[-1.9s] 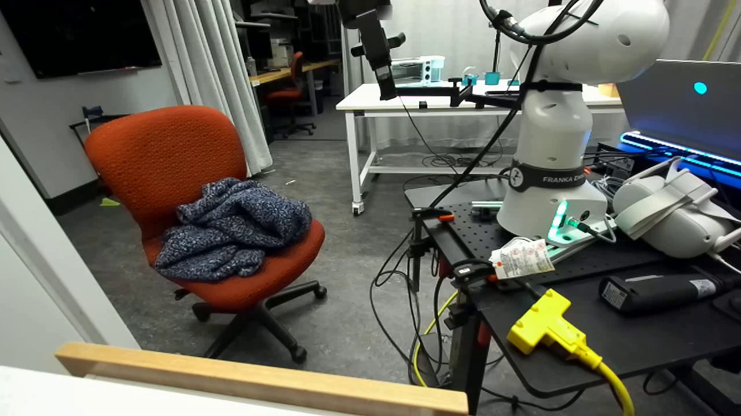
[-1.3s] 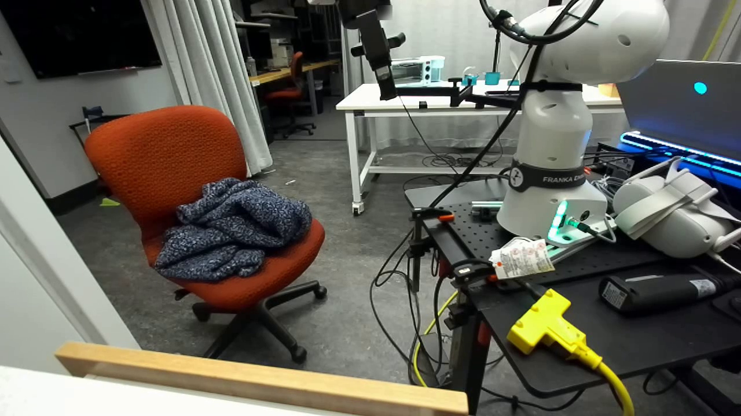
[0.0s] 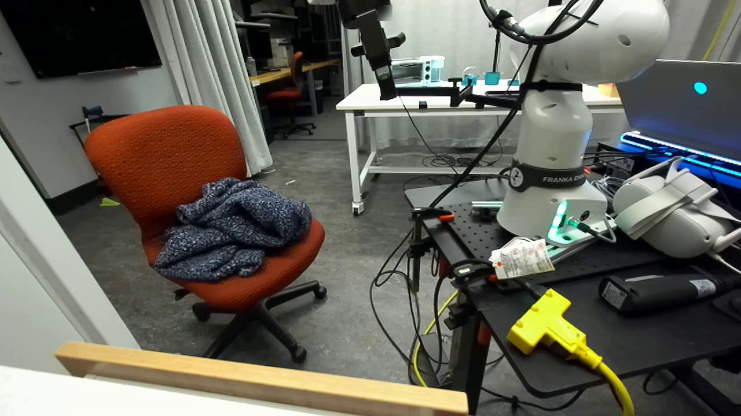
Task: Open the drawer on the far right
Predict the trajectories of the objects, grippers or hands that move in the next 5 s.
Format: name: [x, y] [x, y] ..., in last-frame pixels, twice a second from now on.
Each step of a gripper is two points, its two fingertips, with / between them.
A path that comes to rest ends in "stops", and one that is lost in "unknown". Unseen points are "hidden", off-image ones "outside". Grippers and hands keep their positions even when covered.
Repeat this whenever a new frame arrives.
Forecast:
gripper: [390, 99]/[389, 97] [391, 99]/[390, 98] [381, 100]/[379, 99] [369, 104]/[366, 103] [369, 104]/[366, 103] [372, 107]/[370, 107] [372, 107]/[370, 108] [364, 105]/[362, 106] [269, 78]/[253, 77] [254, 82]/[235, 82] [276, 106]/[261, 112]

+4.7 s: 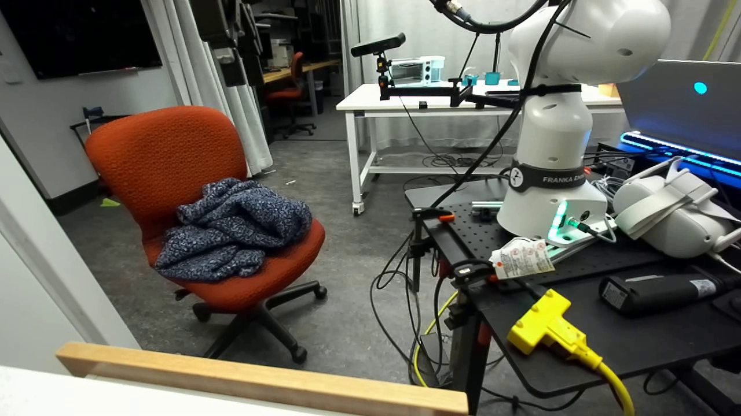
gripper: [256, 85]/[237, 86] [298, 129]/[285, 138] [316, 174]/[306, 187] [317, 179]/[307, 192] [296, 215]/[285, 225] [291, 239]/[287, 242] [292, 241]/[288, 243] [282, 249]/[267, 247] [279, 251]/[260, 248] [277, 249]/[256, 248] [290, 250]/[267, 255]

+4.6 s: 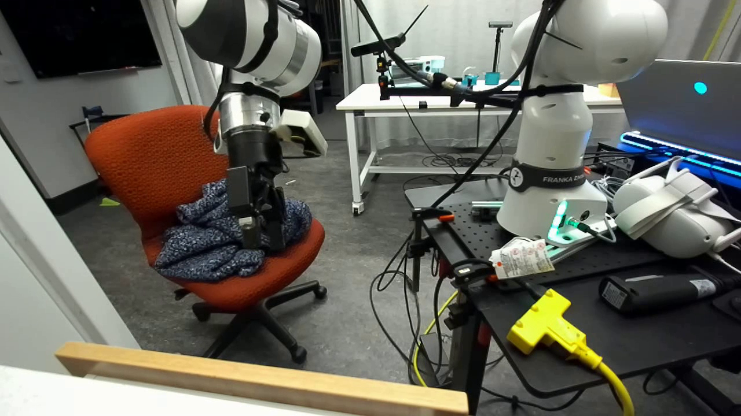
white drawer with wooden front: [262, 384] [262, 384] [262, 384] [262, 384] [262, 384] [262, 384] [261, 384] [260, 385] [260, 386] [266, 380] [276, 369]
gripper: [278, 248]/[256, 248] [296, 257]/[271, 264] [311, 277]/[286, 290] [310, 280]/[286, 293] [311, 308]/[289, 319] [311, 328]/[290, 332] [311, 347]/[291, 349] [298, 374]/[278, 380] [289, 383]/[270, 391] [281, 388]/[272, 394] [283, 368]/[281, 371]

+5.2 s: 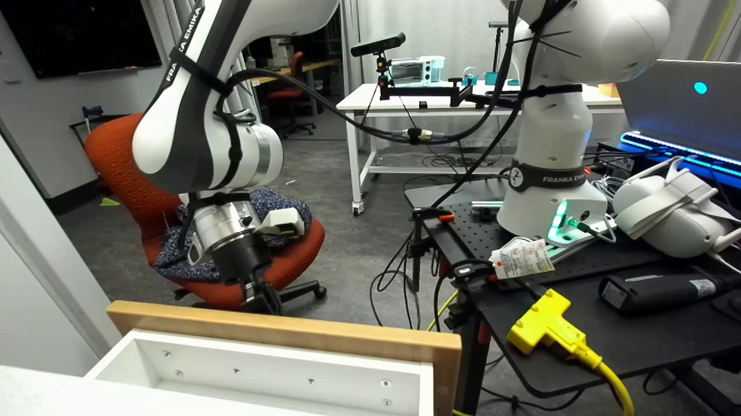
white drawer with wooden front: [280, 365] [284, 353] [288, 341] [291, 331] [293, 329] [292, 330] stops
gripper: [289, 354]/[288, 355] [303, 322]/[302, 323] [313, 297]/[312, 298] [321, 278]/[320, 280] [331, 260]/[326, 272] [333, 258]/[325, 274] [340, 263]/[338, 279] [342, 262]/[341, 277] [337, 260]/[339, 274] [320, 254]/[324, 270] [305, 251]/[311, 270]

